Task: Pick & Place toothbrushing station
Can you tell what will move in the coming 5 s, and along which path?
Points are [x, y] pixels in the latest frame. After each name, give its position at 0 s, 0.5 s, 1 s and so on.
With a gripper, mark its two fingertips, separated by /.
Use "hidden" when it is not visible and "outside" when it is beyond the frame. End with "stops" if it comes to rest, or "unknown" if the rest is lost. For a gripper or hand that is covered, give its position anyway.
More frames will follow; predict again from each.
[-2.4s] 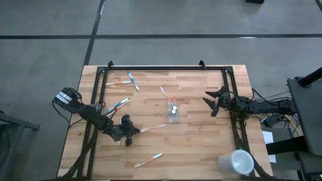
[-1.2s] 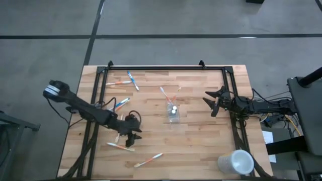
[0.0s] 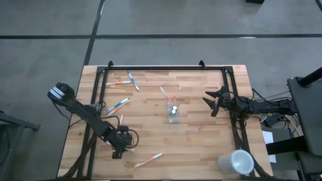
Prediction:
orange and white toothbrush: [121, 147] [121, 147] [120, 148] [123, 143] [129, 129] [142, 118] [140, 115] stops
orange and white toothbrush: [119, 129] [119, 129] [119, 129] [121, 126] [124, 120] stops
robot's left gripper: [128, 145]/[127, 151] [130, 144]/[128, 151] [131, 146]/[129, 151] [133, 145]/[133, 146] [143, 133]/[143, 133] [148, 108]/[148, 108] [145, 106]/[145, 106] [144, 107]/[144, 108] [148, 101]/[151, 103] [143, 104]/[147, 107] [147, 105]/[150, 109]

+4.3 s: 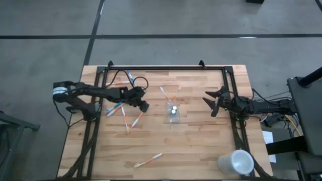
orange and white toothbrush: [139, 116] [139, 115] [140, 115] [139, 114] [147, 107] [155, 100] [165, 98] [169, 98] [170, 100] [174, 99] [176, 99]
robot's left gripper: [143, 102]/[147, 105] [146, 105]/[150, 109] [147, 106]/[149, 108] [148, 107]/[148, 107] [156, 97]/[156, 97] [155, 92]/[155, 92] [165, 90]/[165, 91] [169, 89]/[169, 89] [171, 93]/[171, 93] [171, 93]/[171, 96] [171, 92]/[171, 96]

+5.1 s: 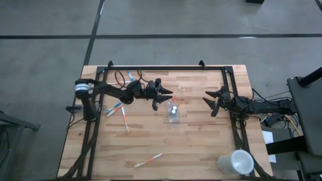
orange and white toothbrush: [125, 119] [125, 119] [125, 119] [125, 119] [125, 119] [125, 119] [126, 119] [131, 114] [138, 107] [142, 105] [146, 111]
robot's left gripper: [172, 93]/[172, 96] [159, 92]/[160, 96] [136, 104]/[138, 106] [127, 122]/[131, 121] [126, 129]/[130, 128] [126, 130]/[130, 129] [128, 130]/[130, 130] [131, 129]/[132, 129] [142, 122]/[143, 122] [144, 117]/[145, 117] [145, 125]/[145, 125]

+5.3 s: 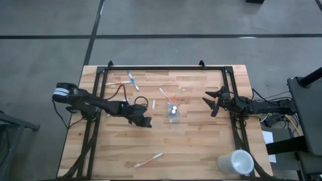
robot's left gripper: [150, 126]/[151, 127] [152, 127]/[152, 126] [150, 128]/[152, 127] [149, 129]/[152, 128] [150, 129]/[152, 131] [152, 126]/[148, 131] [151, 129]/[147, 132] [153, 127]/[149, 131] [153, 124]/[149, 127] [153, 123]/[149, 126] [152, 122]/[148, 125]

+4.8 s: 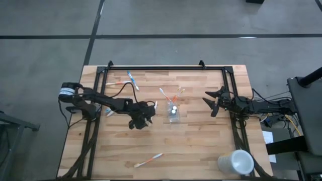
orange and white toothbrush: [152, 114] [153, 114] [153, 114] [153, 114] [152, 114] [153, 114] [155, 114] [156, 115] [158, 104] [164, 102] [169, 103]
robot's left gripper: [152, 123]/[148, 126] [153, 120]/[149, 123] [153, 121]/[149, 124] [152, 122]/[149, 124] [151, 123]/[150, 124] [153, 123]/[153, 123] [155, 123]/[155, 123] [159, 119]/[159, 119] [162, 107]/[162, 107] [165, 98]/[165, 98] [168, 98]/[168, 98]

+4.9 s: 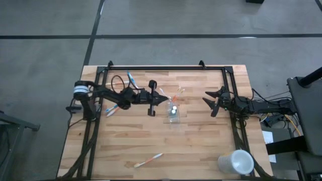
robot's left gripper: [168, 97]/[168, 97] [169, 100]/[169, 100] [170, 100]/[170, 100] [171, 98]/[171, 98] [173, 101]/[173, 101] [173, 102]/[173, 103] [173, 102]/[173, 105] [172, 100]/[170, 107] [154, 99]/[153, 107] [143, 107]/[141, 114] [144, 119]/[143, 127]

